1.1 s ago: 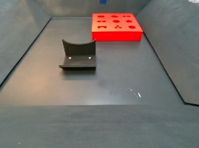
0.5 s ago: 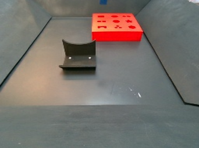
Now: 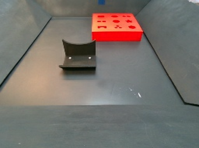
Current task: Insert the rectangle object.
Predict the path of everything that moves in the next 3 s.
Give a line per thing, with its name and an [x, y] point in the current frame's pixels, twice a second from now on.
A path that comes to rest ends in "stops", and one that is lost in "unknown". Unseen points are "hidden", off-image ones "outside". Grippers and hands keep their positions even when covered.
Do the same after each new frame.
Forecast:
blue rectangular peg: [101, 2] [97, 3] [97, 4] [100, 7] [102, 8] stops

